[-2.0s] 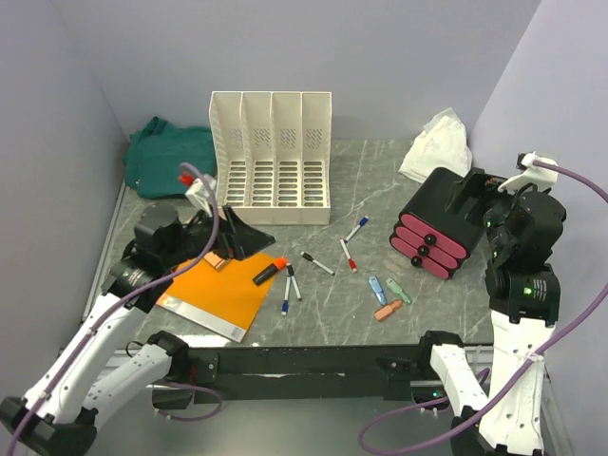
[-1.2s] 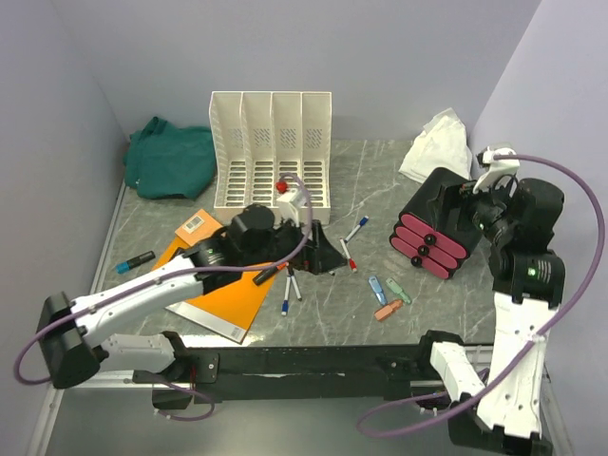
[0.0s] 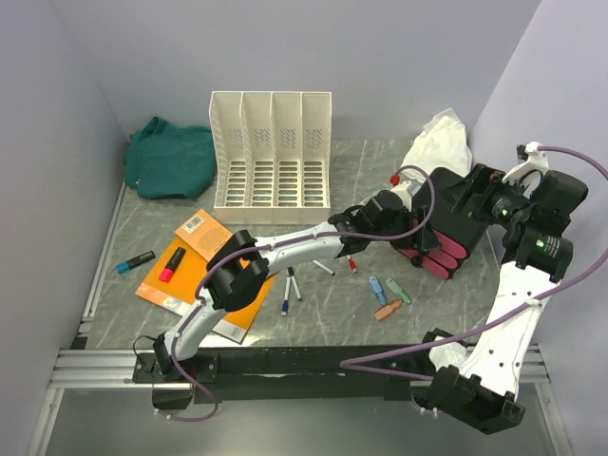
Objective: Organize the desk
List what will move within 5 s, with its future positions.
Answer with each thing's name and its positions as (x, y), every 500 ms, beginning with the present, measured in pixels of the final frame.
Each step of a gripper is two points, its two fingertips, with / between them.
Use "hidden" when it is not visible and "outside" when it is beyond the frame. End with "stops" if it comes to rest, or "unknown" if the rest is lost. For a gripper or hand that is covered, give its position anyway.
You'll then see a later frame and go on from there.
pink top drawer: (441, 229) (441, 229) (438, 231) (425, 242) (420, 245) (418, 247) (417, 247) (417, 247) (417, 247) (415, 249) (413, 251)
robot's left gripper: (422, 244)/(440, 246) (427, 245)/(440, 246) (424, 249)/(433, 249) (400, 265)/(408, 267) (377, 255)/(403, 261) (301, 245)/(330, 250) (258, 266)/(288, 264) (244, 283)/(273, 277) (241, 296)/(269, 288) (244, 298)/(271, 290) (247, 297)/(274, 289)
robot's right gripper: (442, 190)/(472, 198) (443, 190)/(473, 198) (443, 191)/(473, 198) (440, 198)/(471, 202) (428, 213)/(459, 207) (388, 235)/(411, 213) (348, 270)/(354, 237) (312, 276)/(321, 247) (310, 279)/(320, 258) (312, 278)/(320, 262) (313, 270)/(314, 269)

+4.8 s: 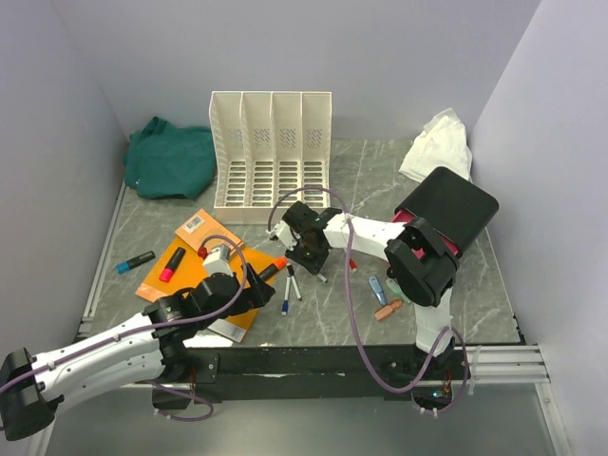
black-capped white marker: (312, 268) (312, 266) (352, 227) (389, 244) (401, 254) stops
black-capped white marker: (295, 281) (295, 281) (295, 281) (295, 281) (295, 281) (295, 281) (298, 279) (307, 275) (336, 268) (387, 267) (420, 267)
robot's left gripper: (246, 297)/(273, 289) (257, 295)/(283, 288) (272, 291)/(299, 283) (283, 287)/(309, 279) (284, 288)/(311, 280) (290, 285)/(312, 279) (296, 281)/(306, 279) (296, 285)/(298, 285) (339, 268)/(341, 268) (410, 244)/(412, 244) (406, 250)/(424, 244)
robot's right gripper: (313, 272)/(315, 268) (312, 267)/(313, 266) (362, 223)/(364, 222) (402, 243)/(404, 242) (400, 252)/(411, 245) (393, 258)/(404, 248) (393, 258)/(404, 248) (394, 258)/(405, 248) (413, 236)/(438, 227) (430, 220)/(458, 217) (423, 224)/(449, 218)

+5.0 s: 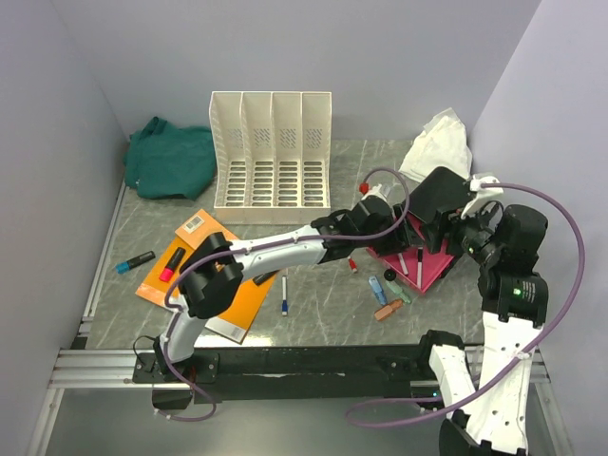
red-capped white marker: (348, 256) (348, 256) (348, 256) (348, 256) (348, 256) (348, 256) (348, 255) (348, 255) (342, 257) (338, 253) (398, 239)
robot's left gripper: (405, 249)/(423, 243) (309, 235)/(338, 232) (243, 282)/(271, 274) (244, 290)/(272, 282) (250, 294)/(276, 286) (251, 294)/(277, 286) (254, 295)/(280, 287) (255, 297)/(282, 289) (256, 298)/(282, 290) (259, 299)/(285, 291) (268, 291)/(296, 286)
robot's right gripper: (421, 225)/(447, 218) (391, 231)/(410, 216) (332, 247)/(344, 229) (325, 246)/(338, 228) (335, 257)/(347, 243) (339, 266)/(350, 253) (342, 263)/(352, 252) (344, 258)/(350, 253) (341, 260)/(342, 259) (334, 256)/(334, 255) (401, 233)/(402, 232)

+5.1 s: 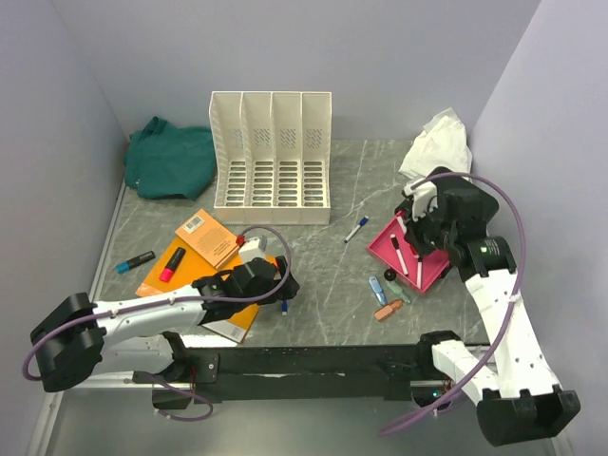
red-capped white marker: (409, 237) (404, 247) (400, 256) stops
blue-capped white marker: (284, 295) (284, 295) (284, 295) (285, 296) (290, 295) (307, 270) (318, 257) (328, 243) (341, 233) (369, 225) (401, 243)
robot's left gripper: (269, 290)/(297, 285) (268, 294)/(297, 289) (269, 296)/(295, 292) (284, 286)/(291, 286) (287, 290)/(287, 290) (310, 255)/(310, 255) (324, 243)/(324, 243) (328, 228)/(328, 227) (333, 223)/(333, 223) (298, 238)/(319, 230) (262, 278)/(287, 272)
robot's right gripper: (406, 236)/(408, 235) (406, 247)/(412, 245) (404, 245)/(414, 241) (408, 245)/(418, 241) (401, 248)/(410, 243) (353, 250)/(362, 237) (330, 238)/(336, 230) (325, 246)/(330, 238) (327, 238)/(327, 238) (362, 228)/(363, 228) (403, 247)/(405, 246)

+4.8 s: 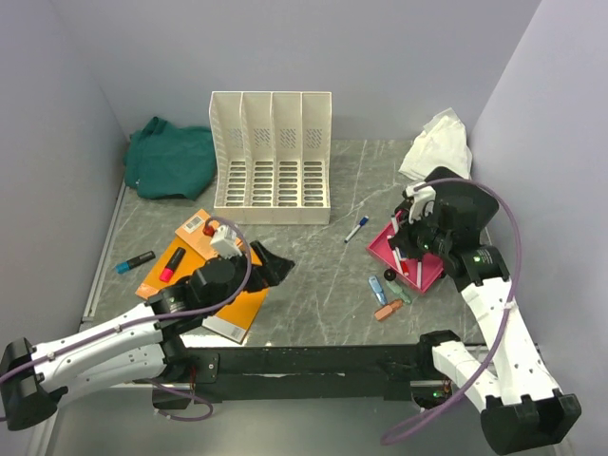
blue-capped white marker: (399, 237) (404, 252) (407, 259) stops
blue-capped white marker: (356, 229) (356, 229) (356, 229) (356, 229) (356, 229) hidden hidden (346, 219) hidden (322, 244) (320, 244)
robot's left gripper: (268, 267)/(292, 261) (263, 282)/(289, 277) (284, 276)/(312, 282) (327, 247)/(347, 259) (344, 240)/(356, 247) (347, 237)/(357, 243) (337, 227)/(354, 238) (345, 214)/(360, 228) (343, 219)/(350, 226) (333, 236)/(334, 237) (316, 248)/(317, 248)
robot's right gripper: (394, 239)/(395, 238) (405, 248)/(413, 245) (401, 245)/(410, 241) (406, 241)/(415, 237) (409, 240)/(418, 236) (410, 239)/(418, 235) (408, 240)/(417, 236) (408, 240)/(416, 236) (408, 240)/(416, 236) (407, 243)/(415, 239) (381, 238)/(389, 229)

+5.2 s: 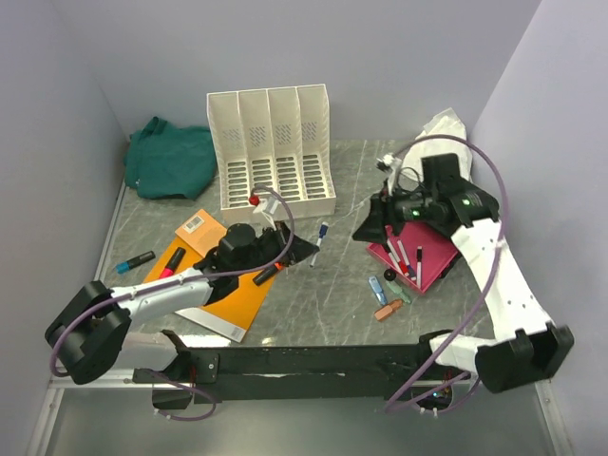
blue-capped white marker: (318, 244) (330, 232) (343, 231) (385, 233) (412, 251) (410, 259) stops
robot's left gripper: (317, 247)/(318, 247) (329, 234)/(330, 233) (339, 233)/(341, 232) (308, 234)/(323, 234) (256, 260)/(279, 258) (253, 270)/(278, 267) (245, 274)/(272, 271) (219, 263)/(250, 253) (233, 240)/(264, 231) (235, 251)/(264, 245) (238, 265)/(263, 260)
robot's right gripper: (352, 236)/(361, 224) (322, 218)/(333, 214) (328, 217)/(329, 217) (374, 212)/(377, 210) (414, 233)/(418, 232) (407, 240)/(425, 236) (372, 273)/(381, 255) (348, 274)/(352, 255) (349, 269)/(355, 248) (370, 259)/(374, 247) (368, 262)/(369, 259)

